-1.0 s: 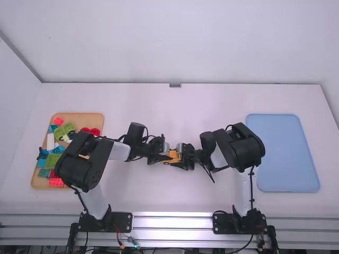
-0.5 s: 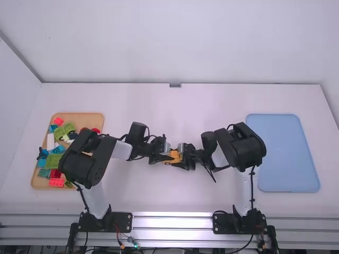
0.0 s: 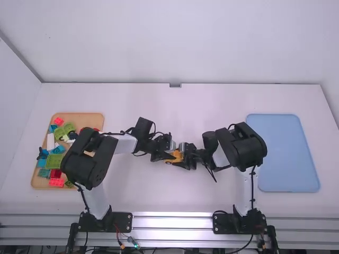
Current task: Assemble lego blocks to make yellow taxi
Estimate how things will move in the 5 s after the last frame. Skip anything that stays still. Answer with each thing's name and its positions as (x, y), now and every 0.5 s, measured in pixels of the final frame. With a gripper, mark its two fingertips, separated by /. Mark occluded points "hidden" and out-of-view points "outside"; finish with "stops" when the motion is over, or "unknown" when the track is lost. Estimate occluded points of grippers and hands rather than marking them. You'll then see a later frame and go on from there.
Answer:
yellow lego taxi: (175, 157) (176, 157) (175, 157) (174, 157) (173, 158) (173, 153) (224, 126) (270, 144) hidden hidden hidden
robot's left gripper: (176, 153)/(176, 158) (176, 153)/(176, 158) (177, 154)/(176, 163) (175, 153)/(175, 161) (166, 149)/(166, 159) (122, 114)/(137, 124) (98, 119)/(116, 111) (97, 118)/(113, 108) (102, 117)/(119, 110) (107, 104)/(129, 105) (105, 113)/(126, 117)
robot's right gripper: (172, 163)/(173, 151) (172, 163)/(173, 151) (171, 164)/(172, 152) (171, 164)/(172, 153) (171, 164)/(171, 153) (172, 159)/(174, 148) (217, 132)/(228, 125) (274, 145)/(288, 148) (264, 149)/(286, 156) (254, 126)/(280, 129) (239, 119)/(263, 120)

